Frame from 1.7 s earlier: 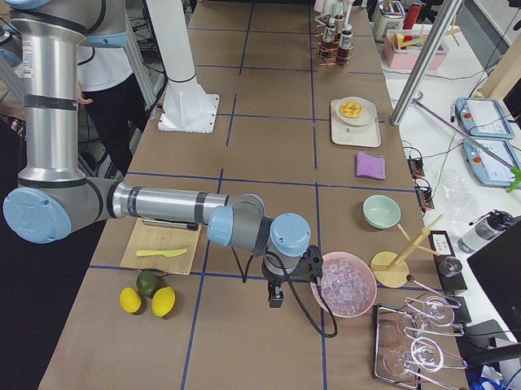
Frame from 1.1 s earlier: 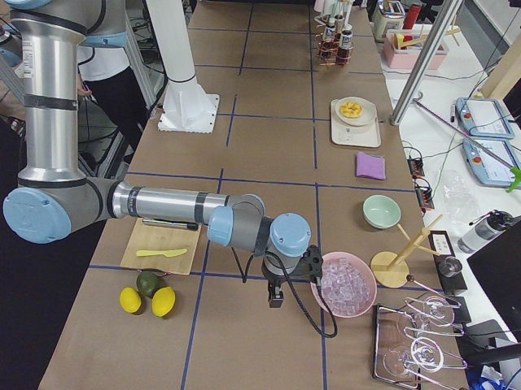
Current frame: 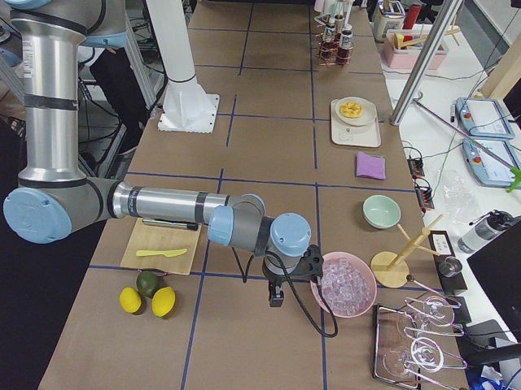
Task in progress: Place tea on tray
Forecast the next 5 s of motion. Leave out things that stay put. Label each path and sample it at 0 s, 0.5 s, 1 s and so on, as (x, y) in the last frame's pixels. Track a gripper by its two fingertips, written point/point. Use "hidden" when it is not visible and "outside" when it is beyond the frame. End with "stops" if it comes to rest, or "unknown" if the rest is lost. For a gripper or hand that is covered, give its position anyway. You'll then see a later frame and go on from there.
robot's left gripper: outside outside/(316, 0) (321, 5)/(322, 12) (323, 15)/(324, 22) (327, 19)/(328, 27) (328, 21)/(329, 29) stops

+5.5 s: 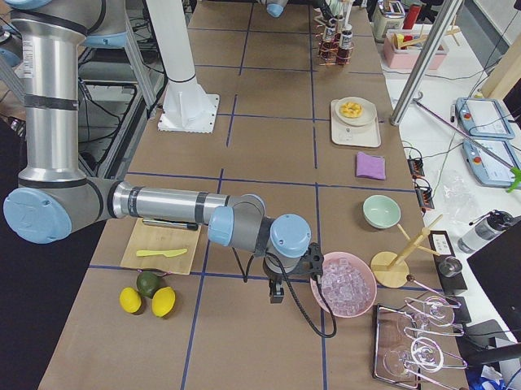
dark tea bottle with white cap: (328, 38) (328, 36) (329, 34) (329, 31) (329, 25) (329, 20) (324, 15) (319, 16) (311, 45) (303, 73) (301, 89)
robot's left gripper: (331, 22)/(332, 25) (332, 21)/(333, 24) (334, 16)/(334, 19) (334, 12)/(335, 15) (336, 5)/(336, 8) outside/(335, 0) outside outside (311, 25)/(310, 29) (307, 52)/(307, 56) (307, 69)/(307, 73)

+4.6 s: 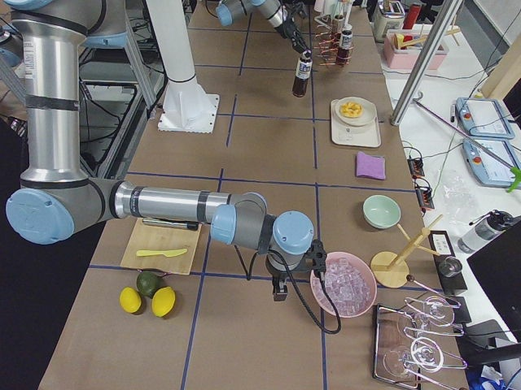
dark tea bottle with white cap: (302, 76) (301, 90) (300, 98) (299, 102) stops
robot's left gripper: (307, 54)/(308, 58) (306, 70)/(307, 74) (302, 79)/(303, 83) (302, 80)/(302, 84) (301, 76)/(301, 85) (298, 64)/(297, 75) (297, 47)/(294, 57) (299, 19)/(295, 31) outside/(293, 7) outside/(289, 1) outside/(288, 1)
robot's right gripper: (274, 261)/(277, 292) (274, 261)/(276, 292) (274, 261)/(276, 292) (275, 261)/(277, 292) (275, 261)/(277, 291) (275, 261)/(277, 291) (277, 261)/(280, 292) (277, 261)/(280, 291) (283, 257)/(287, 287) (293, 235)/(299, 263) (305, 179)/(309, 204)

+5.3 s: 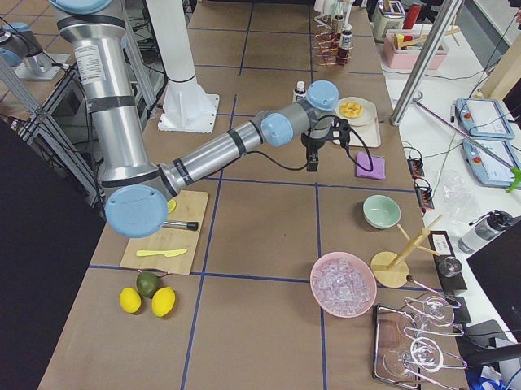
robot's right gripper: (308, 149)/(310, 171) (303, 102)/(300, 120) (295, 78)/(292, 92) (301, 73)/(299, 86) (304, 78)/(303, 89) (303, 80)/(303, 90) (303, 83)/(303, 91) (302, 83)/(302, 91) stops

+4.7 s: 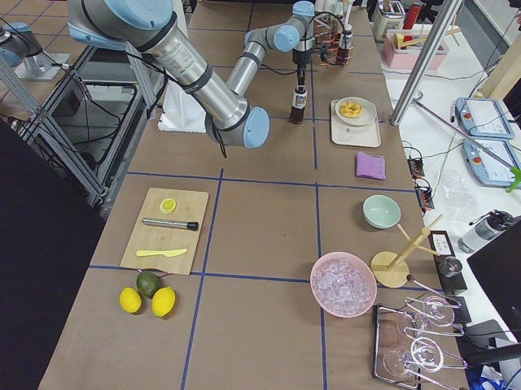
dark tea bottle with white cap: (298, 104) (298, 104) (298, 104) (298, 104) (298, 104) (308, 104) (325, 105) (342, 112) (352, 119) (350, 120) (349, 121)
robot's right gripper: (301, 84)/(301, 91) (297, 83)/(297, 89) (297, 84)/(298, 91) (299, 85)/(300, 91) (299, 84)/(300, 90) (302, 83)/(302, 87) (326, 84)/(327, 88) (354, 91)/(354, 96) (357, 97)/(358, 101) (355, 98)/(356, 103) (353, 96)/(354, 103)

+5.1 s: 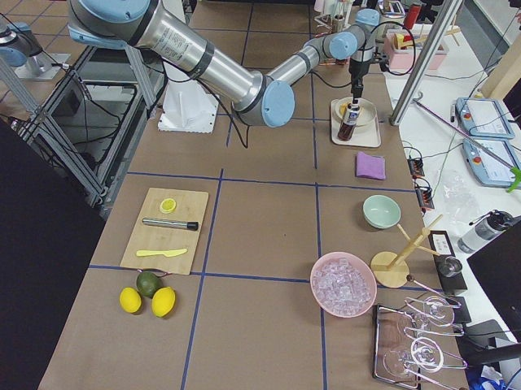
robot's left gripper: outside/(290, 1) outside/(290, 1) outside/(289, 1) outside/(287, 1) outside/(285, 1) outside/(284, 2) outside/(282, 2) stops
robot's right gripper: (353, 94)/(354, 103) (357, 83)/(359, 97) (350, 111)/(356, 127) (328, 163)/(339, 182) (292, 224)/(299, 249) (262, 252)/(263, 281) (265, 258)/(264, 288) stops

